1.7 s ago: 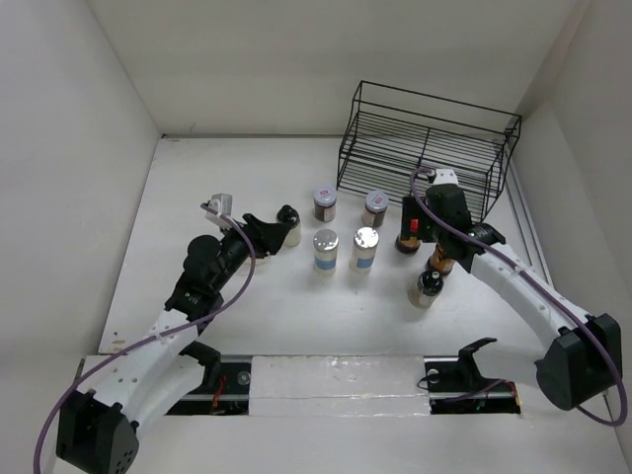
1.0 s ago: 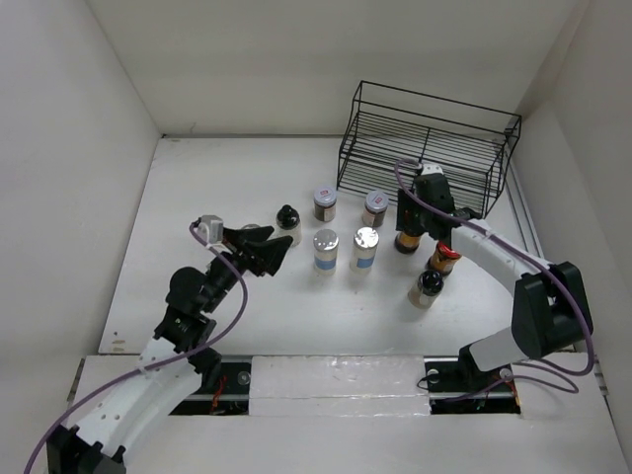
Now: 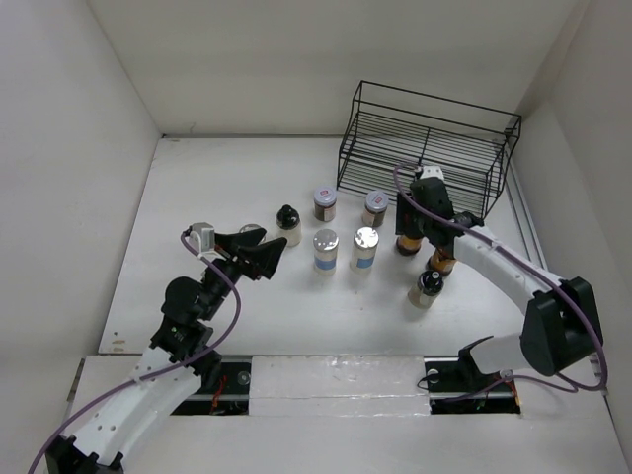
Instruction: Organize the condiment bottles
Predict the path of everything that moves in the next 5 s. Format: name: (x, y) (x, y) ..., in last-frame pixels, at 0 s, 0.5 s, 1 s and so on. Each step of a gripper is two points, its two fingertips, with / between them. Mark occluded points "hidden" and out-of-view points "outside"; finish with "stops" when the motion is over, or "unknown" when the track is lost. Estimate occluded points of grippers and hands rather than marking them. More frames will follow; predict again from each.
red-lidded sauce jar: (412, 234) (396, 124) (389, 85) (383, 90) (376, 99) (373, 101) (369, 106) stops
robot's right gripper: (401, 223)/(426, 222) (390, 93)/(420, 93) (379, 61)/(404, 64) (376, 61)/(399, 65) (369, 82)/(392, 84) (365, 86)/(389, 87) (359, 92)/(382, 93) (349, 81)/(381, 82) (449, 111)/(460, 113) (442, 214)/(477, 227) (436, 246)/(464, 255)

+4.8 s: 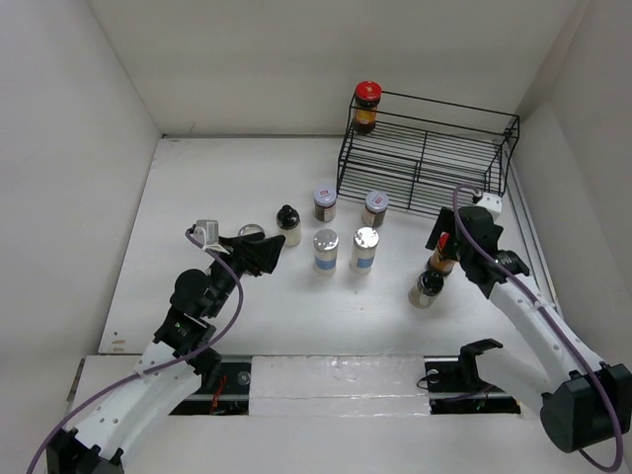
red-lidded sauce jar: (445, 255) (448, 238) (456, 156) (405, 85) (400, 113) stops
silver-capped blue-label bottle: (364, 251) (364, 251) (364, 251) (364, 251) (364, 251) (364, 251) (364, 251) (364, 251) (369, 238) (403, 166) (445, 84)
robot's right gripper: (434, 237)/(468, 249) (440, 247)/(466, 255) (450, 144)/(483, 149) (399, 69)/(425, 70) (391, 102)/(414, 103) (386, 92)/(417, 92) (385, 153)/(393, 151) (360, 248)/(391, 234) (352, 243)/(371, 233) (416, 122)/(442, 121) (440, 64)/(464, 65)

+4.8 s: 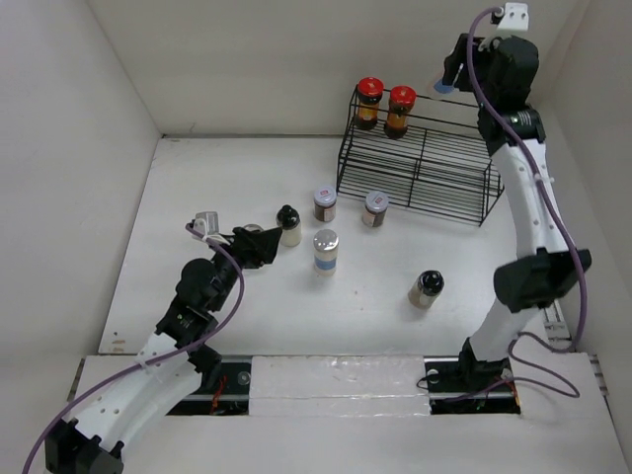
silver-capped blue-label bottle: (447, 81) (441, 90) (438, 109) (432, 112) (427, 114) stops
silver-capped blue-label bottle: (325, 252) (325, 252) (325, 252) (325, 252) (325, 252) (325, 252) (341, 224) (432, 110) (473, 83) (463, 112) (463, 118)
robot's right gripper: (446, 58)/(472, 60) (438, 71)/(462, 71) (433, 93)/(456, 93) (417, 93)/(449, 93) (346, 175)/(366, 165) (317, 251)/(344, 231) (322, 234)/(342, 223) (471, 55)/(501, 60) (466, 80)/(491, 84) (460, 96)/(484, 99) (452, 85)/(486, 89)

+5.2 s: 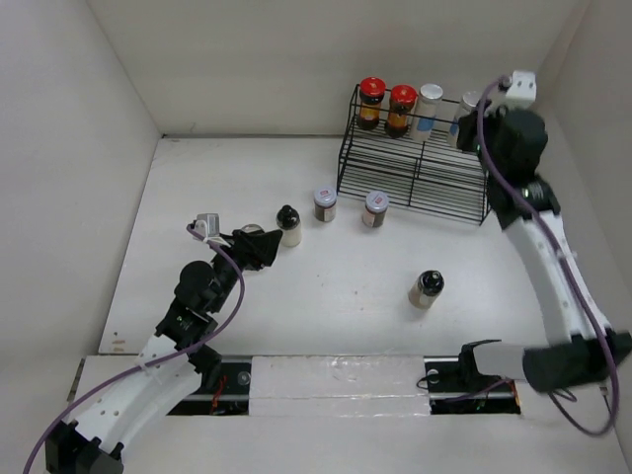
black-capped beige spice bottle: (426, 289) (426, 289) (414, 296) (410, 288) (400, 227) (374, 133) (369, 134) stops
robot's left gripper: (263, 230)/(279, 230) (267, 232)/(281, 231) (266, 231)/(280, 230) (268, 231)/(282, 231) (268, 232)/(282, 231) (269, 232)/(283, 232) (265, 232)/(285, 231) (247, 230)/(267, 231) (221, 232)/(238, 228) (215, 233)/(231, 228) (200, 235)/(216, 229)
robot's right gripper: (461, 118)/(463, 119) (416, 251)/(450, 256) (411, 284)/(432, 289) (414, 277)/(424, 278) (407, 214)/(418, 214) (374, 110)/(384, 109) (355, 120)/(384, 117) (329, 172)/(336, 168) (256, 274)/(275, 249) (240, 252)/(263, 229) (243, 251)/(262, 234)

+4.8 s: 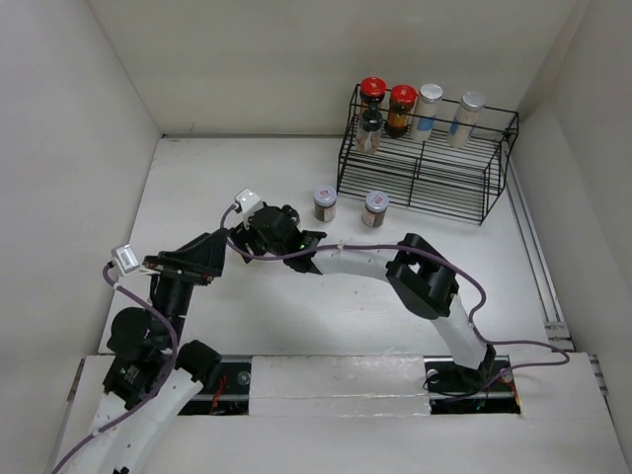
wide clear glass jar: (255, 246) (277, 250) (381, 154) (407, 139) (403, 143) stops
black-capped white spice bottle: (288, 226) (288, 226) (288, 226) (288, 226) (288, 226) (288, 226) (288, 226) (294, 232) (353, 184) (416, 153) (443, 149)
robot's left gripper: (207, 233)/(224, 227) (205, 231)/(221, 223) (242, 222)/(261, 213) (242, 228)/(266, 219) (242, 228)/(267, 221) (243, 226)/(260, 222) stops
robot's right gripper: (236, 246)/(254, 229) (267, 252)/(287, 232) (373, 142)/(401, 135) (397, 127)/(424, 124) (390, 133)/(421, 131) (344, 158)/(349, 156) (282, 224)/(300, 210) (281, 212)/(288, 208) (338, 171)/(347, 167) (469, 123)/(480, 125) (440, 129)/(451, 130)

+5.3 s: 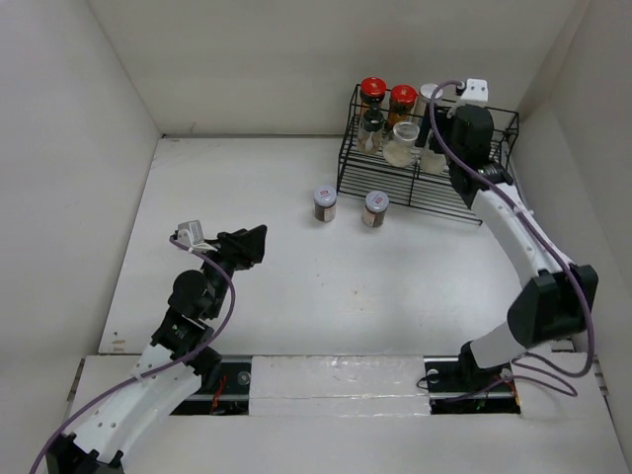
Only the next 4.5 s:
small white-lidded jar: (375, 208) (375, 208) (373, 206) (369, 205) (392, 211) (470, 166) (466, 159) stops
robot's left gripper: (245, 229)/(263, 225) (246, 230)/(267, 225) (247, 230)/(268, 225) (250, 229)/(270, 226) (250, 229)/(271, 226) (254, 230)/(274, 227) (254, 230)/(273, 227) (254, 229)/(273, 227) (258, 230)/(274, 229) (257, 232)/(279, 230)
robot's right gripper: (422, 126)/(453, 129) (372, 216)/(403, 214) (354, 207)/(384, 203) (359, 191)/(380, 190) (374, 202)/(397, 200) (475, 143)/(500, 153) (460, 147)/(484, 155) (475, 133)/(480, 135) (330, 222)/(358, 210) (310, 199)/(330, 192)

